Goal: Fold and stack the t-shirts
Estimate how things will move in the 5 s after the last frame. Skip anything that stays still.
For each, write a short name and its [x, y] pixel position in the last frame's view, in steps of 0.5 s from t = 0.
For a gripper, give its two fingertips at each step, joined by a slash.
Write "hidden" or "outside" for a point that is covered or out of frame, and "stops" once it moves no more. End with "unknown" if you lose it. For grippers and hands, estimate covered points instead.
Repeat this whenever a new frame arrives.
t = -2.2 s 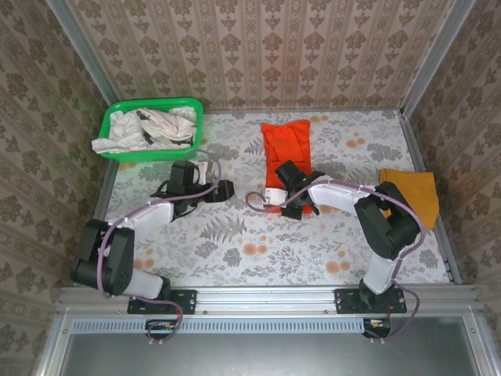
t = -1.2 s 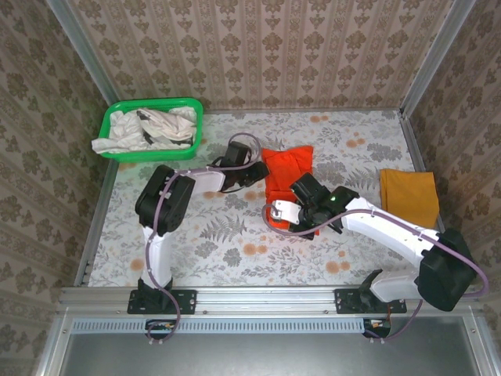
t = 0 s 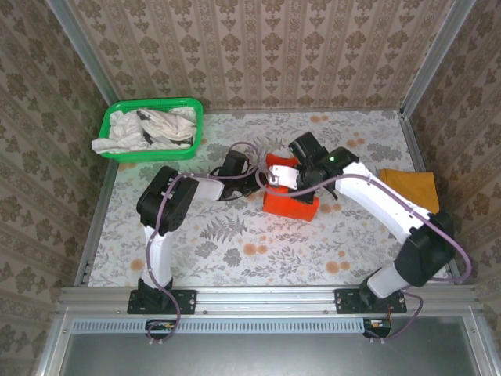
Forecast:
orange-red t-shirt: [291, 189] [291, 184] [290, 181] [290, 178] stops
robot's left gripper: [267, 183]/[267, 183] [266, 183]/[267, 183] [266, 183]/[266, 183] [266, 183]/[266, 183] [259, 186]/[264, 182] [258, 167]/[267, 164] [272, 163]/[274, 163] [268, 159]/[283, 157] [263, 172]/[277, 169] [271, 181]/[277, 180] [271, 181]/[280, 178]
robot's right gripper: [291, 192]/[291, 192] [291, 163]/[291, 163] [286, 159]/[286, 159] [289, 157]/[289, 156] [285, 155]/[297, 135] [299, 156]/[315, 153] [307, 161]/[314, 163] [310, 159]/[331, 165] [302, 168]/[318, 176] [295, 172]/[306, 178] [294, 175]/[294, 175]

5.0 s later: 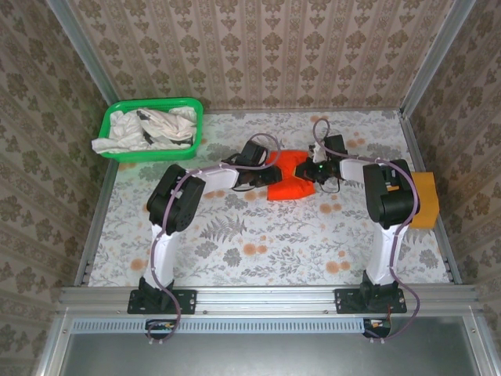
orange-red t-shirt: [290, 175] [312, 179] [346, 193] [382, 185] [401, 188] [407, 192] [413, 195] [416, 197] stops
robot's left gripper: [271, 181]/[279, 179] [255, 174]/[278, 174] [269, 173]/[285, 187] [275, 170]/[289, 188] [275, 170]/[288, 188] [273, 167]/[286, 185] [271, 169]/[285, 187] [270, 171]/[284, 188] [215, 158]/[236, 168] [148, 181]/[177, 180] [151, 181]/[178, 181]
robot's right gripper: [294, 175]/[294, 175] [318, 177]/[319, 176] [349, 184]/[350, 183] [387, 175]/[389, 175] [405, 181]/[407, 181] [413, 191]/[419, 190] [406, 176]/[436, 182] [394, 186]/[414, 201] [364, 170]/[391, 178] [337, 178]/[364, 179] [334, 176]/[360, 176]

